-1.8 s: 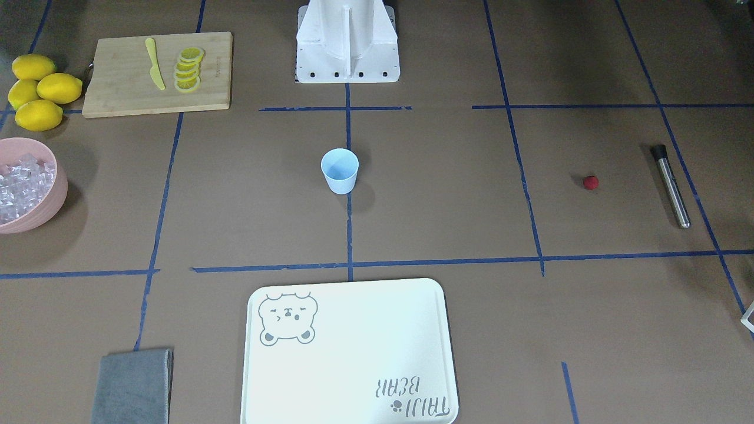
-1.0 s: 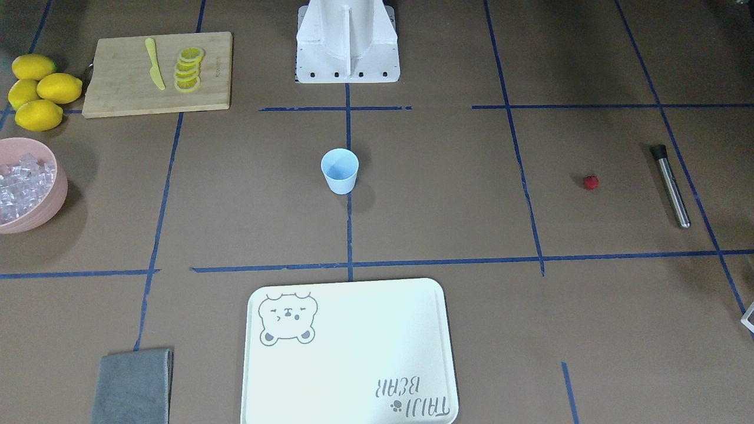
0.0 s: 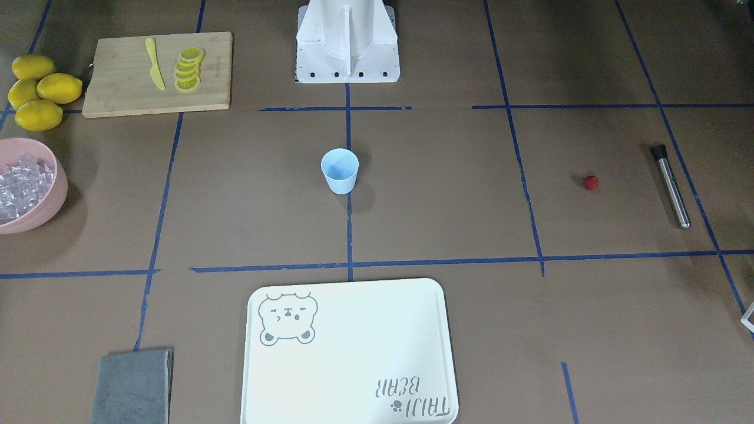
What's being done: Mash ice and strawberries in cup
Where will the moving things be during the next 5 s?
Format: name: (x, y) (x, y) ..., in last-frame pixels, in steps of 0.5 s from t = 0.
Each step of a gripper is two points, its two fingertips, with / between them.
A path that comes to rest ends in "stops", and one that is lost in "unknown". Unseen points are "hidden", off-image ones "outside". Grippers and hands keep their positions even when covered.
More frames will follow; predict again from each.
robot's right gripper: outside outside outside outside (1, 173)/outside (10, 173)/outside (15, 175)/outside (15, 177)/outside (15, 177)/outside (11, 177)/outside (6, 178)/outside

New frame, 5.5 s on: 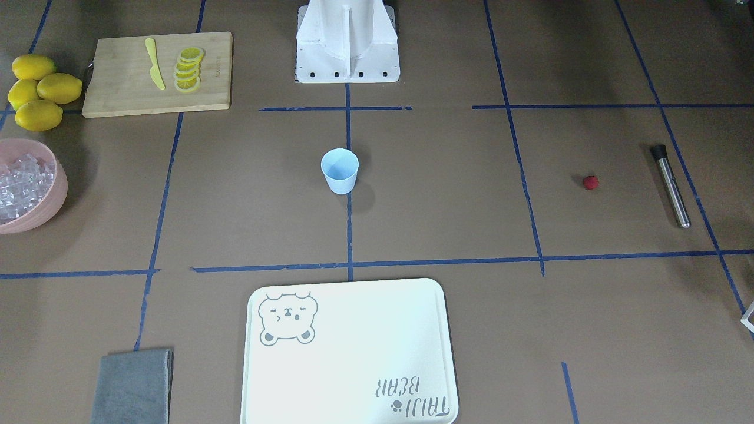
clear ice cube: hidden hidden (76, 153) (216, 151) (295, 152) (329, 155) hidden hidden hidden hidden hidden
robot's right gripper: outside outside (90, 155)/(77, 159) (239, 150)/(227, 152) (330, 157)/(319, 158) (351, 158)/(340, 159) (350, 158)/(339, 158) (354, 157)/(332, 157) (362, 154)/(323, 155) (333, 160)/(287, 160) (213, 143)/(163, 147)

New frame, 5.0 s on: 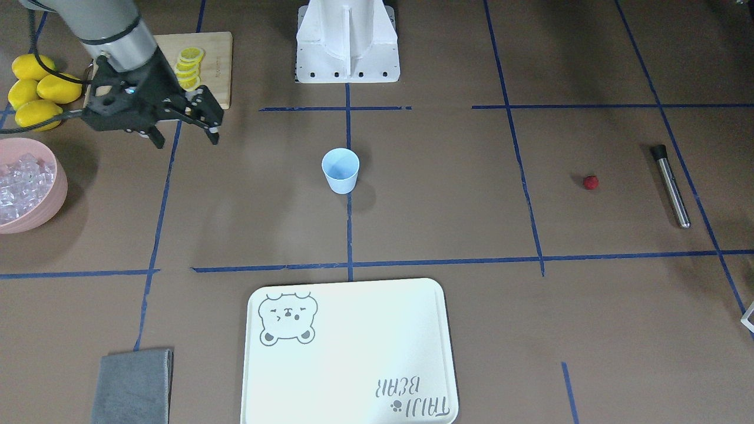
robot's right gripper: (219, 144)/(169, 148) (101, 133)/(48, 137) (48, 144)/outside (33, 161)/outside (33, 177)/outside (33, 184)/outside (35, 178)/outside (37, 176)/(0, 175) (39, 176)/(4, 176) (42, 175)/(8, 175) (42, 175)/(10, 175)

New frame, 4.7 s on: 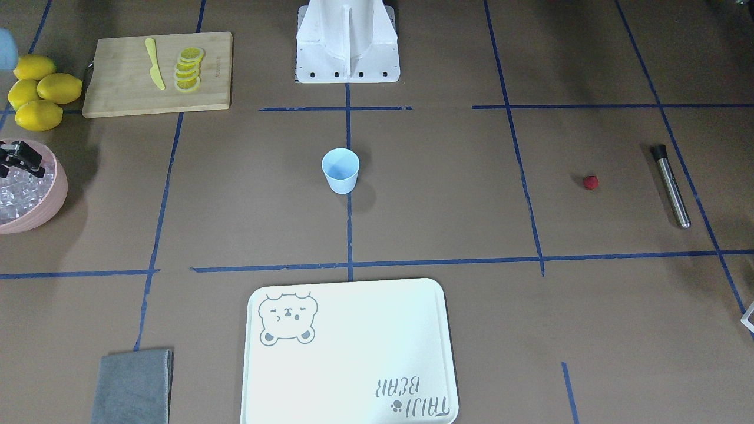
clear ice cube: (22, 177) (22, 177) (23, 172) (24, 164) (27, 155) (144, 147) (261, 139) (309, 139) (334, 143) (339, 148) (342, 157)
robot's right gripper: (42, 175)/(9, 175) (42, 176)/(12, 176) (32, 173)/(20, 174) (27, 155)/(15, 156) (43, 155)/(30, 157) (142, 165)/(129, 167) (277, 139)/(265, 141) (331, 134)/(319, 136) (340, 143)/(329, 144) (347, 149)/(335, 150) (348, 149)/(334, 150)

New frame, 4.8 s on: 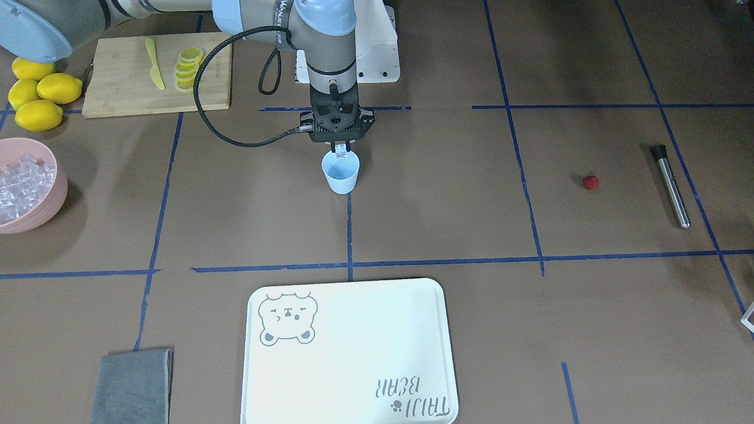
clear ice cube: (341, 150) (344, 172) stops
robot's right gripper: (347, 149)/(336, 150) (354, 148)/(328, 150) (362, 143)/(320, 147) (339, 141)/(293, 145) (219, 130)/(166, 137) (65, 127)/(2, 134) (24, 152)/outside (16, 168)/outside (17, 188)/outside (20, 194)/outside (20, 195)/outside

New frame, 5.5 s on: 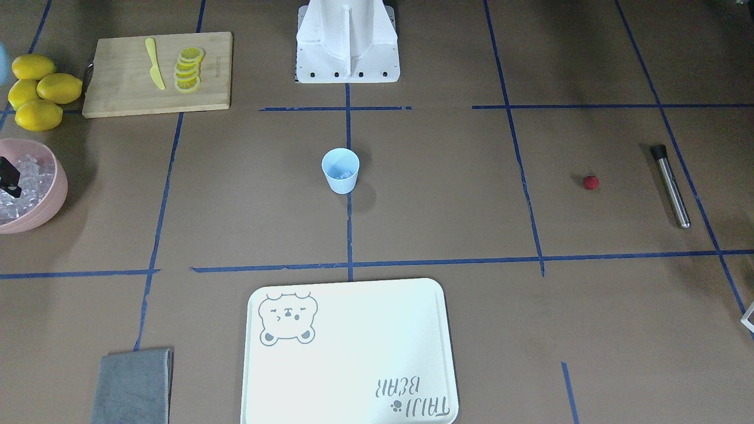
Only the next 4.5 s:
clear ice cube: (6, 197) (6, 197) (6, 197) (6, 196) (5, 194) (9, 192) (36, 186) (108, 175) (235, 158) (303, 150)
robot's right gripper: (19, 195)/outside (18, 194)/outside (21, 194)/outside (21, 194)/outside (17, 195)/outside (13, 186)/(1, 188) (19, 173)/(6, 175) (129, 174)/(116, 176) (263, 157)/(251, 158) (328, 144)/(318, 144)

